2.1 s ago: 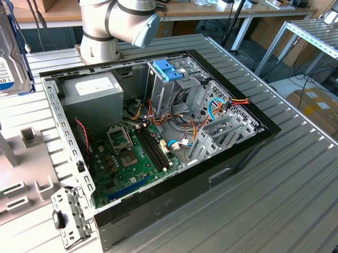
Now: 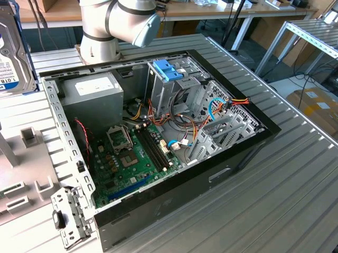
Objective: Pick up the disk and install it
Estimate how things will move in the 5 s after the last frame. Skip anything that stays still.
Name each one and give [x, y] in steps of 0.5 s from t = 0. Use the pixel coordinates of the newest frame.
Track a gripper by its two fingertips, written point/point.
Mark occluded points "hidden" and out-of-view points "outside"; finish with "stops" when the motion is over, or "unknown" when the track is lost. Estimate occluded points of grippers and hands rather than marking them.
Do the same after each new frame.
hard disk in blue caddy: [0, 54] [0, 54] [0, 54] [0, 54] [0, 54] [0, 54] [0, 53] [1, 53] [4, 53] [6, 53] [9, 52]

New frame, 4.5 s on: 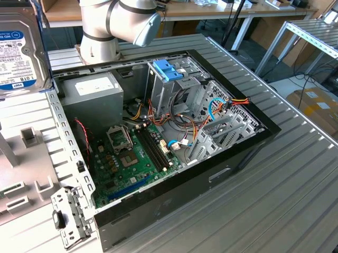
hard disk in blue caddy: [6, 53] [9, 52] [11, 52] [14, 52] [16, 52] [23, 52] [28, 51] [31, 51] [33, 51] [35, 50] [37, 50]
black robot gripper: outside outside outside outside outside outside [1, 44]/[2, 35] [4, 44]/[5, 35] [7, 44]/[7, 34] [9, 44]/[10, 34] [12, 44]/[13, 34]

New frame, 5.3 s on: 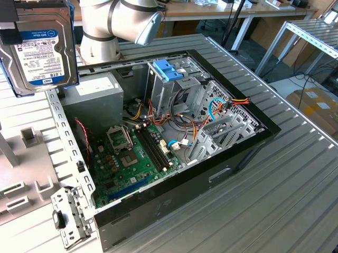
hard disk in blue caddy: [39, 50] [41, 50] [44, 49] [46, 49] [48, 49] [51, 49] [53, 48] [56, 48] [59, 48] [61, 47] [63, 47]
black robot gripper: [14, 44]/[14, 34] [17, 43]/[17, 34] [20, 43]/[20, 34] [23, 43]/[23, 34] [26, 43]/[26, 34] [28, 43]/[28, 33] [32, 43]/[31, 33] [35, 42]/[35, 33] [38, 42]/[38, 33] [42, 42]/[41, 33] [44, 42]/[44, 32]

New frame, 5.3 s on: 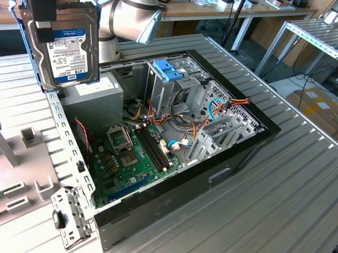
hard disk in blue caddy: [65, 47] [68, 47] [71, 46] [74, 46] [77, 46] [80, 46] [83, 46] [87, 45] [91, 45] [95, 45] [98, 45]
black robot gripper: [46, 42]/[45, 32] [50, 42]/[49, 32] [53, 42]/[52, 32] [57, 41]/[55, 32] [60, 41]/[59, 32] [64, 41]/[62, 31] [68, 40]/[66, 31] [72, 40]/[70, 31] [77, 40]/[74, 30] [82, 39]/[79, 30] [85, 39]/[83, 30]

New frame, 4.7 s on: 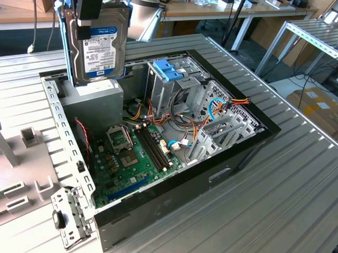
hard disk in blue caddy: [97, 45] [99, 44] [102, 44] [105, 44] [107, 44] [109, 43] [111, 43] [113, 43] [115, 43] [117, 43] [118, 43]
black robot gripper: [83, 39]/[81, 30] [87, 39]/[84, 30] [90, 39]/[87, 30] [93, 39]/[90, 30] [96, 38]/[93, 29] [98, 38]/[95, 29] [100, 38]/[97, 29] [102, 38]/[99, 29] [105, 38]/[101, 29] [107, 37]/[103, 28] [109, 37]/[105, 28]

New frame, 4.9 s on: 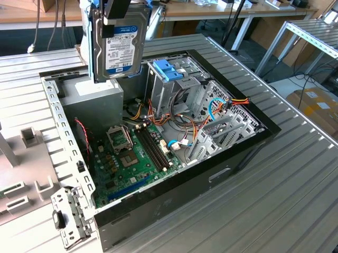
hard disk in blue caddy: [118, 43] [120, 43] [120, 43] [120, 43] [121, 44] [122, 45] [123, 46] [124, 47] [125, 48] [126, 49] [127, 51]
black robot gripper: [108, 37]/[105, 28] [110, 37]/[106, 28] [111, 37]/[107, 28] [111, 37]/[107, 28] [112, 39]/[108, 30] [113, 40]/[109, 31] [114, 41]/[110, 32] [115, 42]/[111, 33] [116, 43]/[112, 34] [117, 45]/[113, 36] [118, 46]/[114, 37]

